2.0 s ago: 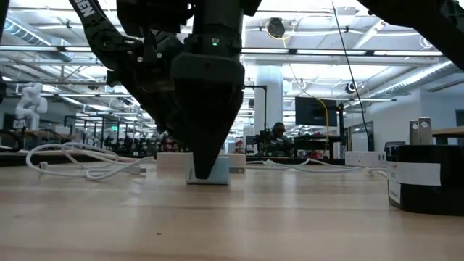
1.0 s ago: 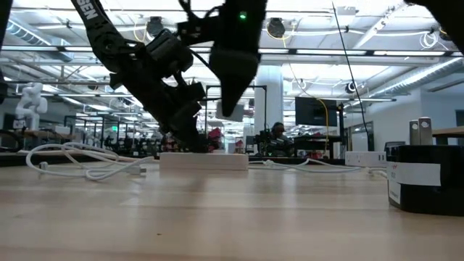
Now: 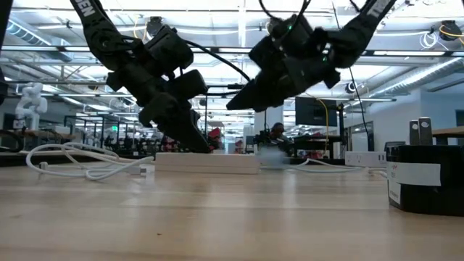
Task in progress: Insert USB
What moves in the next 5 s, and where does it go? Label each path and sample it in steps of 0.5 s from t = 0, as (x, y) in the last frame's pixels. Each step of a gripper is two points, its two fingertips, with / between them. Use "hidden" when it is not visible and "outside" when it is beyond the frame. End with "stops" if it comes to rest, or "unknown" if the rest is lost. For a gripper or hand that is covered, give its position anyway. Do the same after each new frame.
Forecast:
white wall charger: (271, 157) (313, 162) (313, 162) (313, 162) (322, 162) (328, 162) (335, 163) stops
long white power strip: (207, 163) (207, 163) (207, 163) (207, 163) (207, 163) (207, 163) (207, 163) (171, 162) (110, 159) (71, 156) (71, 156)
white cable: (306, 166) (310, 166) (310, 166) (310, 166) (315, 167) (316, 167) stops
robot's right gripper: (226, 109)/(226, 109) (235, 108)/(235, 108) (293, 142)/(298, 143) (302, 159)/(316, 159) (302, 166)/(310, 165) (279, 141)/(279, 141) (270, 129)/(271, 129) (281, 134)/(281, 134) (282, 136)/(285, 136) stops

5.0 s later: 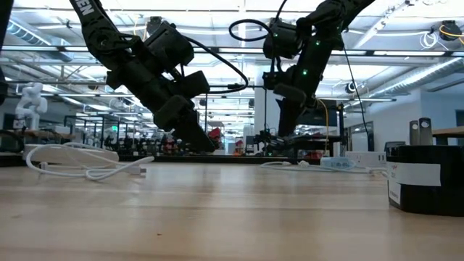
white wall charger: (337, 163) (337, 163) (337, 163) (337, 163) (338, 163) (331, 159) (305, 136) (256, 86) (240, 59) (224, 33) (223, 21)
robot's left gripper: (211, 148)/(211, 148) (211, 148)/(211, 148) (210, 150)/(210, 150) (194, 148)/(194, 148) (199, 139)/(199, 139) (204, 134)/(204, 134) (214, 122)/(214, 122) (209, 72)/(209, 71) (218, 52)/(214, 40) (218, 39)/(212, 25) (222, 27)/(216, 12)
robot's right gripper: (279, 136)/(285, 135) (279, 136)/(286, 137) (320, 155)/(327, 153) (331, 155)/(338, 152) (321, 165)/(336, 163) (320, 169)/(329, 168) (290, 136)/(297, 136) (228, 67)/(234, 73) (212, 30)/(216, 39) (208, 16)/(212, 26) (207, 5)/(211, 16)

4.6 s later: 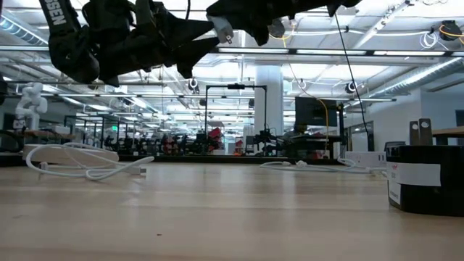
white wall charger: (221, 28) (223, 19) (225, 11) (227, 25) (229, 38) (238, 67) (257, 120) (275, 162) (283, 165) (280, 161) (261, 140)
robot's left gripper: (218, 35)/(211, 21) (222, 25)/(215, 10) (224, 16)/(218, 1) (228, 27)/(226, 17) (228, 29)/(228, 29) (227, 88)/(227, 88) (219, 110)/(219, 110) (216, 117)/(216, 117) (211, 126)/(211, 126) (211, 127)/(211, 127) (212, 122)/(212, 122)
robot's right gripper: (208, 13)/(212, 24) (206, 2)/(210, 14) (203, 8)/(208, 19) (202, 20)/(207, 30) (206, 34)/(212, 43) (236, 93)/(240, 97) (235, 159)/(241, 159) (237, 127)/(246, 129) (272, 142)/(276, 143) (281, 175)/(283, 171) (254, 150)/(256, 150)

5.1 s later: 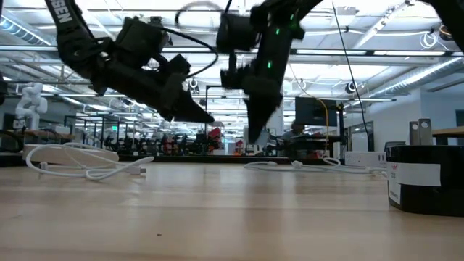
white wall charger: (257, 136) (229, 72) (219, 46) (215, 35) (212, 25) (212, 22) (212, 21) (212, 20) (213, 18) (215, 16) (218, 18)
robot's left gripper: (212, 117)/(212, 117) (201, 55)/(200, 55) (212, 47)/(206, 34) (212, 61)/(210, 49) (210, 45)/(204, 31) (213, 40)/(207, 25) (212, 33)/(205, 18) (212, 33)/(204, 17) (215, 29)/(208, 11) (221, 26)/(213, 8) (222, 26)/(217, 11)
robot's right gripper: (249, 136)/(251, 136) (210, 45)/(216, 51) (208, 38)/(214, 44) (203, 23)/(208, 32) (203, 21)/(208, 29) (202, 14)/(208, 23) (201, 12)/(207, 22) (202, 16)/(208, 26) (203, 18)/(208, 27) (202, 17)/(208, 27) (199, 10)/(209, 29)

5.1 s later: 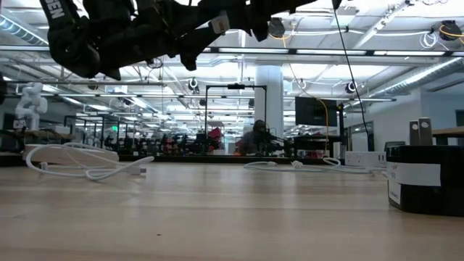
white wall charger: (219, 20) (223, 34) (223, 38) (223, 46) (223, 55) (223, 56) (223, 57) (223, 65) (223, 70) (220, 76) (217, 75)
white power strip with USB ports: (367, 159) (367, 159) (367, 159) (367, 159) (367, 159) (360, 159) (328, 159) (323, 159) (315, 159) (269, 159) (273, 159)
white cable: (310, 167) (310, 167) (310, 167) (310, 167) (310, 167) (309, 167) (306, 168) (305, 169) (304, 170) (298, 170) (297, 170)
robot's left gripper: (223, 27)/(217, 12) (225, 48)/(222, 36) (225, 51)/(222, 40) (225, 64)/(223, 54) (224, 67)/(223, 58) (224, 67)/(223, 58) (224, 68)/(223, 58) (224, 75)/(223, 67) (222, 80)/(223, 73) (221, 85)/(219, 79) (219, 84)/(213, 77)
robot's right gripper: (199, 8)/(208, 26) (228, 18)/(232, 29) (325, 110)/(325, 109) (366, 144)/(366, 144) (378, 144)/(378, 144) (364, 157)/(364, 157) (323, 158)/(323, 158) (323, 144)/(323, 144) (322, 153)/(322, 153) (282, 156)/(282, 156) (277, 140)/(277, 140)

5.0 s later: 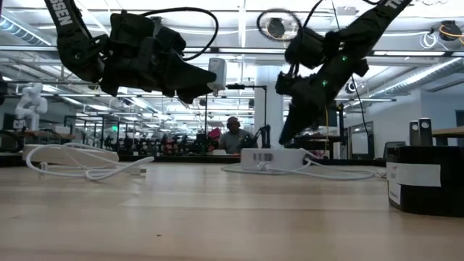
white wall charger: (217, 75) (216, 76) (219, 77) (228, 77) (230, 79) (230, 79) (234, 77) (253, 84) (273, 120) (275, 128) (275, 129)
robot's left gripper: (219, 84)/(213, 77) (218, 87)/(211, 80) (222, 87)/(215, 79) (231, 85)/(225, 78) (230, 88)/(225, 81) (230, 89)/(224, 81) (231, 90)/(229, 83) (225, 107)/(223, 102) (229, 99)/(226, 94) stops
robot's right gripper: (277, 140)/(277, 140) (250, 98)/(250, 100) (231, 59)/(236, 74) (230, 59)/(235, 75) (218, 68)/(223, 80) (218, 70)/(221, 77) (225, 71)/(228, 75) (241, 74)/(245, 76) (267, 127)/(272, 127) stops

